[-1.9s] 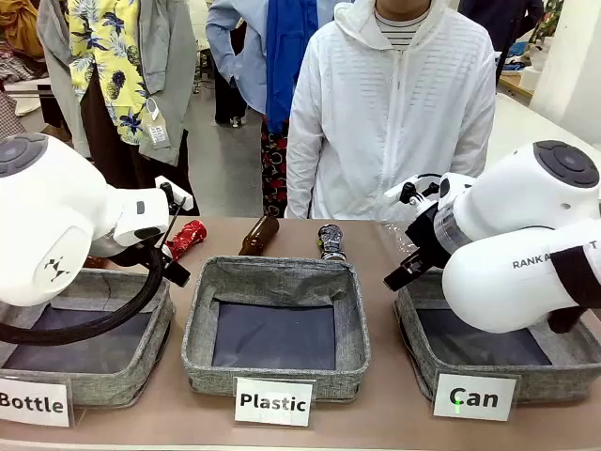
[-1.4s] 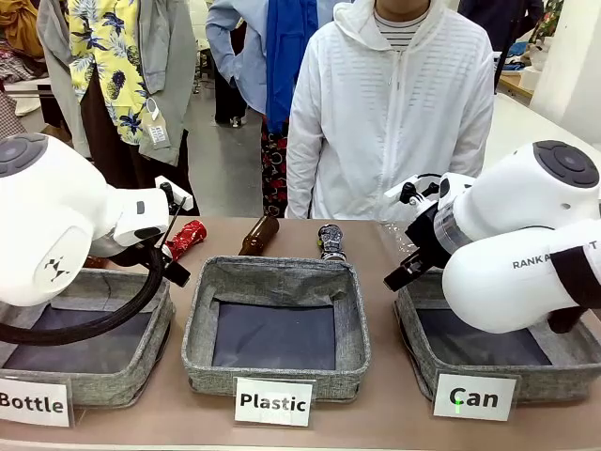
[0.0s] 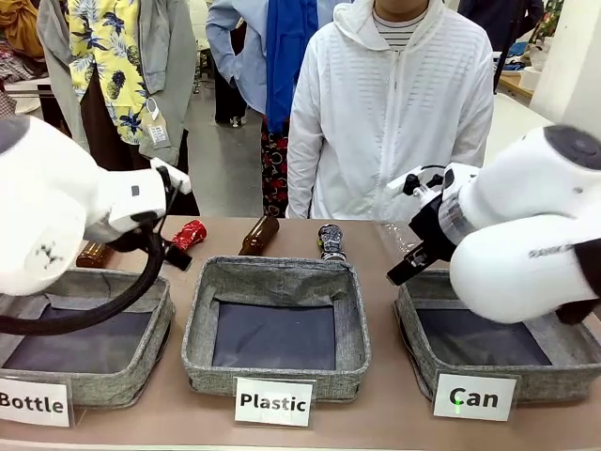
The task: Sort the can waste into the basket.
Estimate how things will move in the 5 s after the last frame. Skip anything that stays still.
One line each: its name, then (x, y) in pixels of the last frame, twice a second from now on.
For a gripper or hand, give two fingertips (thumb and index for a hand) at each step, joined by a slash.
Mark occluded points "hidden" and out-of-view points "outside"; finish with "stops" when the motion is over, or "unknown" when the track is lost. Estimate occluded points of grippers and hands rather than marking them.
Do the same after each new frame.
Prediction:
brown glass bottle: (101, 241) (101, 241) (101, 241) (101, 241) (101, 241) (101, 241) (102, 242) (90, 211) (93, 250) (100, 272) (105, 286)
hand on the left: outside outside (316, 215)/(307, 224) (297, 152)/(293, 163) (237, 183)/(215, 192) (156, 224)/(120, 218) (126, 247)/(93, 235) (109, 214)/(83, 202) (120, 233)/(92, 224) (156, 236)/(131, 230) (197, 229)/(176, 227)
robot's left gripper: (187, 265)/(153, 245) (134, 214)/(104, 211) outside outside outside outside outside outside outside outside outside
robot's right gripper: (422, 255)/(390, 277) (468, 232)/(433, 229) outside outside outside (570, 223)/(570, 178) (440, 209)/(407, 185) (443, 206)/(411, 182) (405, 212)/(368, 199) (388, 219)/(351, 207) (384, 217)/(347, 205)

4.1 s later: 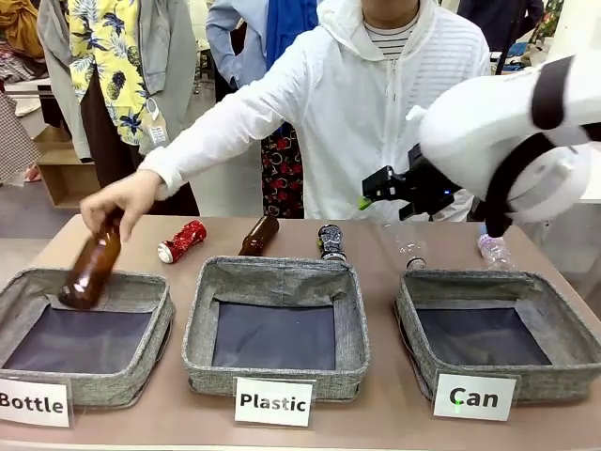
brown glass bottle: (95, 261) (101, 275) (107, 289) (113, 303) (119, 317) (122, 325) stops
crushed black can: (332, 245) (332, 245) (332, 245) (332, 245) (332, 245) (332, 245) (332, 245) (332, 245) (332, 245) (329, 240) (296, 214)
hand on the left: (124, 241)/(95, 232) (165, 234)/(140, 229) (205, 228)/(185, 227) (246, 222)/(230, 224) (286, 216)/(275, 221) (311, 212)/(302, 220) outside outside outside outside outside
hand on the right: outside outside outside outside outside outside outside outside outside (425, 205)/(434, 210) (397, 211)/(420, 228)
robot's right gripper: (398, 216)/(361, 204) (387, 218)/(350, 205) (382, 218)/(345, 206) (381, 222)/(345, 210) (374, 224)/(337, 212) (362, 235)/(325, 226) (354, 243)/(316, 241) (352, 248)/(314, 248) (336, 259)/(327, 259) (329, 261)/(327, 261) (313, 215)/(297, 218)

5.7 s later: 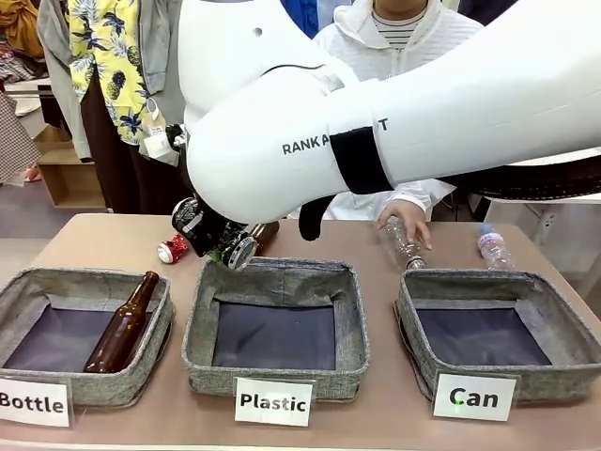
crushed black can: (232, 241) hidden hidden hidden (527, 264) (509, 276) (500, 299) (493, 334) stops
large clear plastic bottle: (402, 243) (376, 212) (350, 181) (314, 165) (271, 159) (231, 254) (227, 307) (228, 323) stops
hand on the left: outside outside (342, 142)/(332, 188) (324, 146)/(304, 193) (294, 154)/(257, 202) (272, 246)/(205, 237) (262, 275)/(194, 278) (275, 208)/(229, 220) (319, 109)/(318, 118) (328, 175)/(324, 186) outside
hand on the right: (378, 226)/(410, 242) (359, 194)/(383, 220) (340, 161)/(356, 199) (354, 160)/(359, 195) (390, 182)/(382, 205) (408, 217)/(413, 225) outside outside outside outside outside
robot's right gripper: (231, 245)/(214, 256) (322, 267)/(306, 271) outside/(592, 250) outside (545, 272)/(531, 268) (507, 295)/(498, 300) (521, 286)/(494, 297) (520, 286)/(494, 297) (508, 270)/(479, 265) (498, 233)/(496, 182) (494, 226)/(498, 172)

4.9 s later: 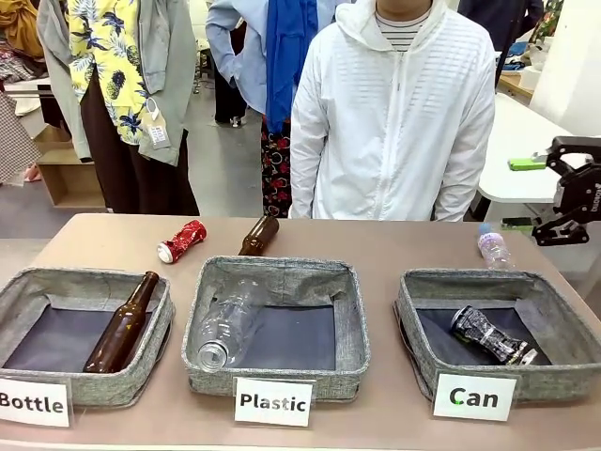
brown glass bottle: (122, 325) (122, 325) (122, 325) (122, 325) (122, 325) (122, 325) (122, 325) (122, 325) (119, 327) (113, 330) (107, 332)
brown glass bottle: (257, 239) (257, 239) (257, 239) (257, 239) (257, 239) (245, 242) (181, 257) (117, 273) (90, 287) (87, 301) (83, 315)
hand on the left: outside outside outside (294, 186)/(287, 193) (281, 222)/(264, 225) (260, 251)/(233, 253) (205, 258)/(170, 258) (149, 265)/(108, 264) (139, 249)/(101, 251) (159, 219)/(131, 226) (180, 188)/(161, 201)
robot's left gripper: outside outside outside (128, 198)/(87, 204) (3, 172)/outside outside outside outside outside outside outside

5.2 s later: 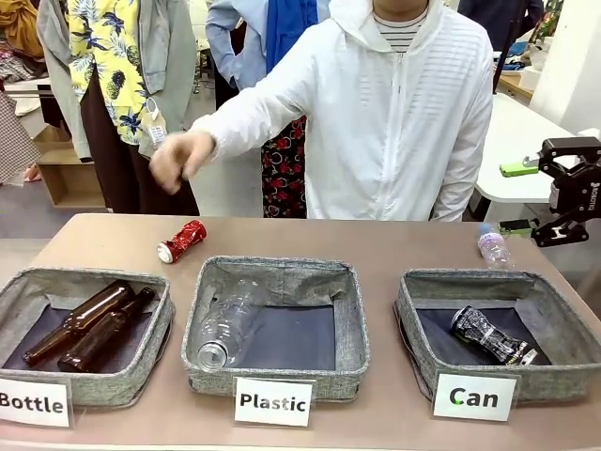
crushed red can: (182, 241) (182, 241) (182, 241) (182, 241) (182, 241) (182, 241) (182, 241) (182, 241) (180, 241) (176, 240) (139, 213)
small plastic bottle with blue cap: (495, 250) (495, 250) (495, 250) (495, 250) (495, 250) (495, 250) (495, 250) (493, 247) (452, 232) (407, 211) (353, 252)
hand on the left: (188, 176)/(173, 191) (306, 133)/(302, 144) (319, 215)/(309, 222) outside outside outside outside outside outside outside outside
hand on the right: outside outside outside outside outside (420, 197)/(419, 208) (450, 222)/(472, 230) (473, 246)/(502, 239) (438, 231)/(461, 232) (407, 203)/(422, 223) (358, 234)/(374, 267)
robot's left gripper: outside outside outside (126, 185)/(99, 181) (157, 200)/(127, 193) (158, 192)/(128, 187) (191, 221)/(166, 212) (200, 242)/(177, 230) (191, 244)/(177, 238) (190, 244)/(177, 239) (166, 217)/(154, 211)

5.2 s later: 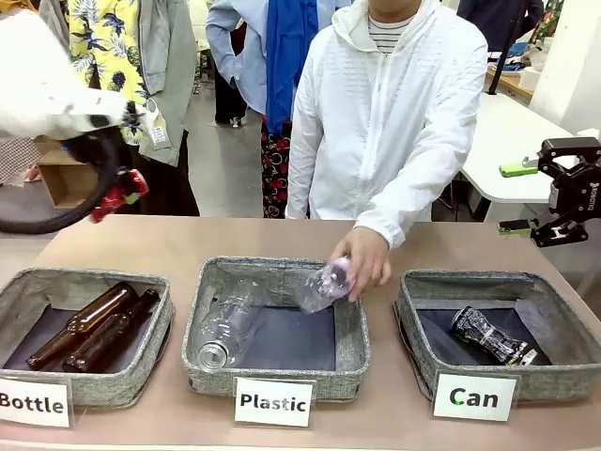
crushed red can: (116, 196) (78, 262) (130, 262) (227, 237) (355, 210) (482, 243) (498, 278) (514, 313) (523, 334) stops
small plastic bottle with blue cap: (328, 285) (307, 332) (300, 336) (298, 337) (287, 338) (291, 338) (290, 338) stops
hand on the right: (332, 263)/(352, 299) (303, 281)/(333, 297) (354, 225)/(366, 235) (410, 190)/(416, 195) (424, 204)/(427, 210) outside outside outside outside outside outside
robot's left gripper: (138, 201)/(127, 194) (99, 272)/(103, 253) (122, 276)/(129, 257) (245, 251)/(255, 231) (388, 235)/(401, 213) (502, 260)/(502, 240) (513, 277)/(509, 245) (514, 275)/(510, 238) (492, 260)/(489, 224) (366, 212)/(363, 185) (206, 208)/(208, 193)
robot's right gripper: (498, 227)/(500, 173) (498, 227)/(500, 173) (498, 227)/(500, 173) (520, 229)/(519, 175) outside outside outside outside outside outside (459, 208)/(453, 168)

